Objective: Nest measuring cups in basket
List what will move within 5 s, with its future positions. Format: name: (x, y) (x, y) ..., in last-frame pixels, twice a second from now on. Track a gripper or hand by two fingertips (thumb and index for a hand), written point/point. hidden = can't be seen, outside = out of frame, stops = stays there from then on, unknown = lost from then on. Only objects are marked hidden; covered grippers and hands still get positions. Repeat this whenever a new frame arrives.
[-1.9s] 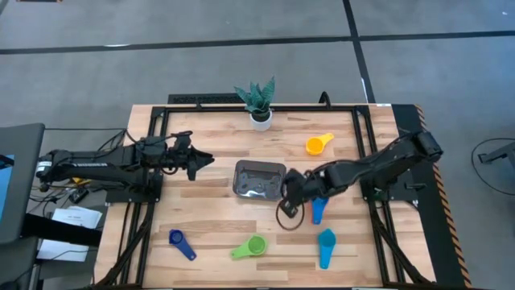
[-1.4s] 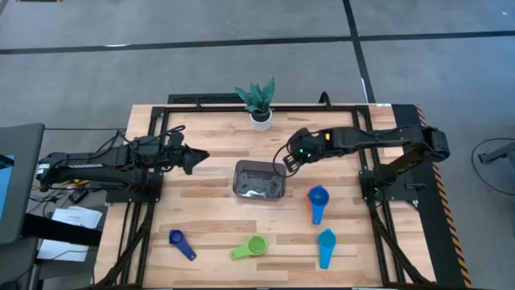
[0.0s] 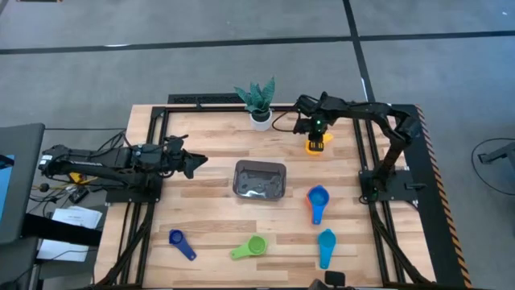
yellow measuring cup: (318, 144) (316, 146) (318, 153) (323, 173) (322, 194) (319, 203) (317, 203) (315, 202) stops
robot's left gripper: (206, 156)/(208, 158) (205, 156)/(207, 158) (206, 159)/(208, 161) (206, 159)/(208, 162) (206, 159)/(208, 163) (207, 164)/(208, 167) (206, 165)/(207, 168) (206, 164)/(207, 167) (206, 164)/(207, 167) (223, 175)/(224, 178) (249, 190)/(249, 192)
robot's right gripper: (312, 141)/(312, 136) (314, 141)/(314, 141) (314, 137)/(314, 137) (329, 166)/(329, 166) (333, 191)/(333, 191) (326, 194)/(327, 195) (323, 198)/(329, 199) (330, 209)/(335, 209) (320, 217)/(324, 217) (316, 219)/(320, 219) (326, 217)/(330, 216)

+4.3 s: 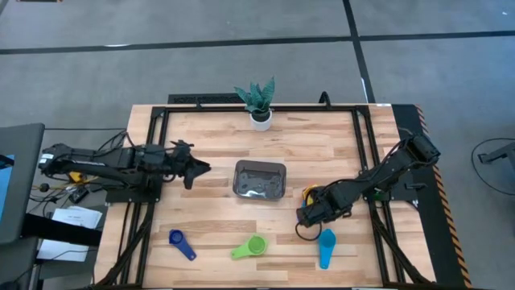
robot's left gripper: (211, 166)/(212, 169) (238, 187)/(238, 191) (269, 197)/(269, 197) (288, 212)/(288, 212) (300, 214)/(300, 214) (297, 209)/(297, 209) (298, 209)/(298, 209) (298, 209)/(298, 209) (299, 210)/(299, 210) (294, 208)/(294, 208) (282, 206)/(282, 206)
robot's right gripper: (316, 220)/(320, 219) (320, 220)/(324, 219) (322, 217)/(326, 215) (316, 223)/(318, 220) (318, 222)/(319, 222) (316, 220)/(317, 219) (314, 217)/(315, 216) (314, 215)/(314, 215) (310, 215)/(310, 214) (310, 220)/(310, 219) (308, 206)/(308, 205)

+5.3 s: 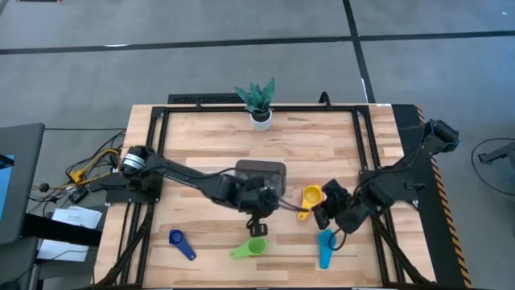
green measuring cup: (251, 246) (251, 246) (251, 246) (255, 245) (260, 242) (275, 228) (296, 197) (311, 181) (315, 190) (311, 198) (310, 200)
robot's left gripper: (270, 211)/(270, 211) (255, 232)/(255, 235) (259, 230)/(258, 236) (260, 231)/(259, 237) (260, 233)/(259, 233) (281, 220)/(281, 220) (300, 180)/(300, 180) (313, 167)/(313, 167) (312, 178)/(312, 178) (309, 186)/(309, 186) (308, 184)/(310, 187)
robot's right gripper: (312, 210)/(313, 209) (301, 230)/(302, 230) (294, 235)/(295, 234) (298, 229)/(299, 228) (300, 226)/(301, 225) (313, 220)/(313, 220) (332, 192)/(332, 192) (343, 176)/(344, 175) stops

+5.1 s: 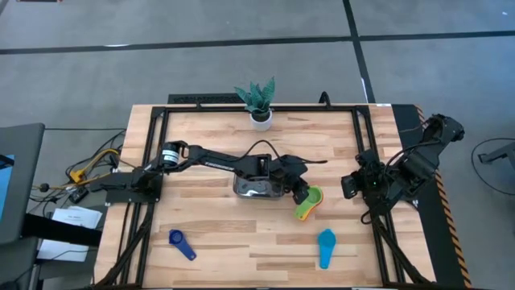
human hand: outside outside outside outside outside outside outside outside outside (480, 16)/(484, 25) (424, 14)/(428, 21)
robot's left gripper: (308, 184)/(310, 188) (288, 191)/(289, 193) (288, 206)/(288, 207) (284, 211)/(284, 212) (282, 209)/(282, 210) (282, 207)/(282, 208) (293, 209)/(293, 210) (296, 212)/(296, 213) stops
robot's right gripper: (342, 177)/(342, 177) (341, 189)/(341, 189) (332, 204)/(332, 204) (324, 218)/(324, 217) (322, 217)/(323, 217) (320, 213)/(321, 213) (319, 216)/(320, 216) (318, 219)/(319, 219) (313, 215)/(314, 215) (315, 213)/(316, 212) (315, 211)/(315, 211)

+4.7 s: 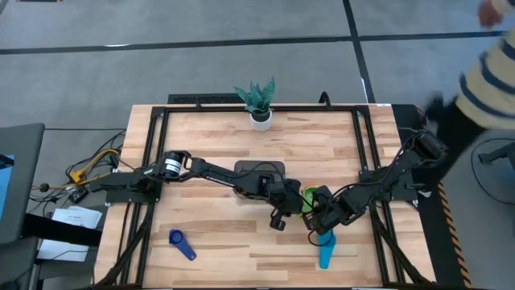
turquoise measuring cup: (326, 246) (326, 246) (326, 246) (326, 246) (326, 246) (326, 246) (326, 246) (316, 241) (309, 216) (309, 201) (308, 202)
human hand: (480, 16)/(484, 25) (397, 13)/(400, 20) outside outside outside outside outside outside outside outside outside
robot's left gripper: (298, 212)/(298, 213) (298, 212)/(298, 212) (299, 204)/(299, 205) (290, 179)/(290, 180) (281, 167)/(281, 167) (263, 161)/(263, 161) (255, 156)/(255, 162) (242, 156)/(242, 163) stops
robot's right gripper: (316, 213)/(317, 212) (314, 211)/(315, 211) (318, 216)/(319, 215) (334, 213)/(338, 211) (335, 229)/(344, 225) (330, 236)/(337, 229) (329, 236)/(335, 231) (324, 230)/(324, 230) (318, 211)/(318, 211) (318, 190)/(319, 189) (317, 192)/(319, 191)

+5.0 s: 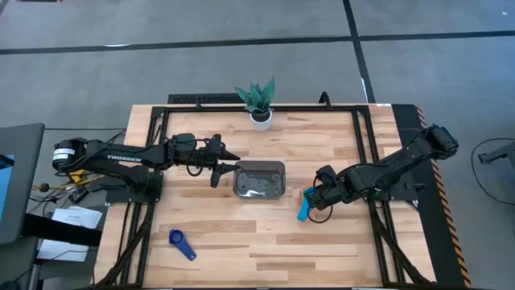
small navy measuring cup: (181, 243) (181, 243) (181, 243) (181, 243) (181, 243) (181, 244) (181, 246) (181, 246) (180, 248) (188, 250) (212, 239)
robot's left gripper: (240, 159)/(241, 166) (238, 157)/(239, 163) (212, 187)/(214, 189) (185, 234)/(188, 236) (168, 244)/(172, 246) (166, 235)/(170, 238) (171, 236)/(175, 238) (173, 237)/(175, 238) (176, 236)/(176, 236) (186, 238)/(186, 238) (217, 220)/(217, 220)
robot's right gripper: (317, 192)/(319, 191) (313, 192)/(322, 188) (303, 179)/(311, 173) (294, 178)/(301, 172) (293, 179)/(299, 175) (287, 181)/(292, 177) (287, 184)/(292, 181) (287, 184)/(292, 181) (287, 184)/(292, 181) (284, 188)/(288, 186) (284, 200)/(287, 197)

